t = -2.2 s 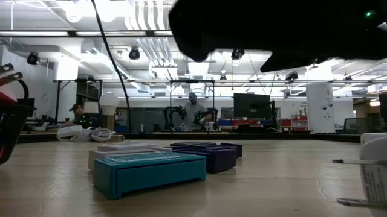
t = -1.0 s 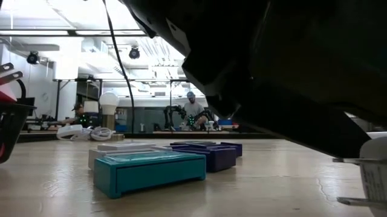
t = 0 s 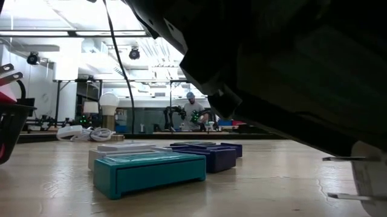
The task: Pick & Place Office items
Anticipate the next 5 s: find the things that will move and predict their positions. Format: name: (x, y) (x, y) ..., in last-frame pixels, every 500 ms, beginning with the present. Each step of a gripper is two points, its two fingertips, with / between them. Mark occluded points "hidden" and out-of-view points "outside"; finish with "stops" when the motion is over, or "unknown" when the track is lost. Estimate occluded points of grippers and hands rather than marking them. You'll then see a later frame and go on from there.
green and white charger: (372, 180) (357, 101) (241, 48) (129, 17) (41, 24) hidden hidden hidden hidden hidden hidden
robot's left gripper: outside (369, 91)/outside (248, 34)/(262, 24) (133, 15)/(137, 4) (48, 21)/(47, 9) outside outside outside outside (60, 6)/outside outside

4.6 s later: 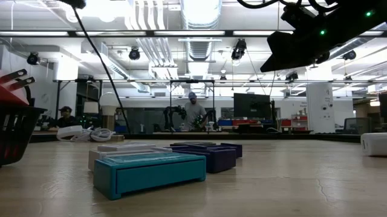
robot's left gripper: (86, 6)/outside outside (244, 55)/(242, 29) (189, 51)/(183, 34) (166, 46)/(159, 30) (165, 49)/(158, 34) stops
robot's right gripper: (261, 70)/(270, 69) (261, 70)/(270, 69) (261, 70)/(270, 69) (261, 70)/(270, 69) (260, 69)/(270, 68) (256, 65)/(260, 71) (345, 70)/(353, 80) (376, 92)/(380, 103) outside outside (383, 159)/(380, 155)

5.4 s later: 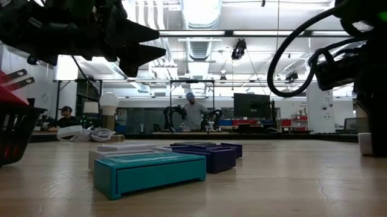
white charger with black end: (374, 144) (355, 136) (293, 90) (175, 64) (33, 63) (35, 97) (51, 119) (65, 128) (80, 138) (79, 160) (74, 180)
teal plastic box: (149, 173) (149, 173) (149, 173) (149, 173) (149, 173) (149, 173) (149, 173) (155, 171) (162, 168) stops
robot's right gripper: (381, 158)/(380, 155) (373, 156)/(373, 156) (294, 98)/(295, 113) (174, 53)/(177, 80) (6, 43)/(47, 78) (2, 84)/(43, 118) (35, 120)/(69, 144) (44, 132)/(76, 155) (72, 156)/(108, 183) (57, 147)/(106, 179) (29, 95)/(85, 144)

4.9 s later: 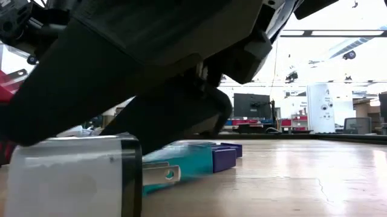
robot's left gripper: (164, 57)/(157, 40) (163, 60)/(156, 43) (163, 57)/(155, 39) (162, 55)/(154, 36) (155, 55)/(139, 39) (150, 37)/(123, 15) (142, 42)/(121, 22) (147, 75)/(125, 53) (129, 57)/(102, 18) (107, 106)/(79, 95) (108, 151)/(82, 169)
robot's right gripper: (36, 129)/(92, 166) outside/(110, 0) outside (246, 11)/(240, 32) (288, 37)/(285, 53) (297, 51)/(293, 65) (297, 54)/(293, 68) stops

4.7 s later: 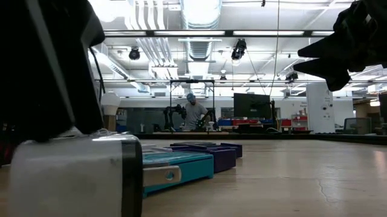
white charger with black end: (75, 180) (84, 172) (83, 172) (56, 120) (29, 67) (7, 25) hidden hidden hidden hidden hidden
robot's left gripper: (100, 130)/(68, 136) (109, 165)/(85, 189) (108, 170)/(93, 188) (106, 166)/(94, 177) (80, 59)/(69, 52) outside outside outside outside outside outside

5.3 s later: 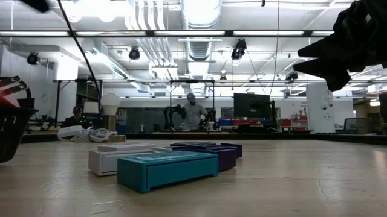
flat dark gray case: (194, 145) (194, 145) (194, 145) (194, 145) (194, 145) (194, 145) (194, 145) (194, 145) (194, 145) (189, 145) (181, 145)
robot's left gripper: (49, 12)/outside outside (206, 82)/(208, 76) (148, 110)/(153, 108) (171, 106)/(185, 96) (178, 127)/(198, 116) (186, 126)/(206, 116) (181, 134)/(200, 127) (177, 143)/(195, 137) (168, 151)/(185, 146) (151, 145)/(166, 145)

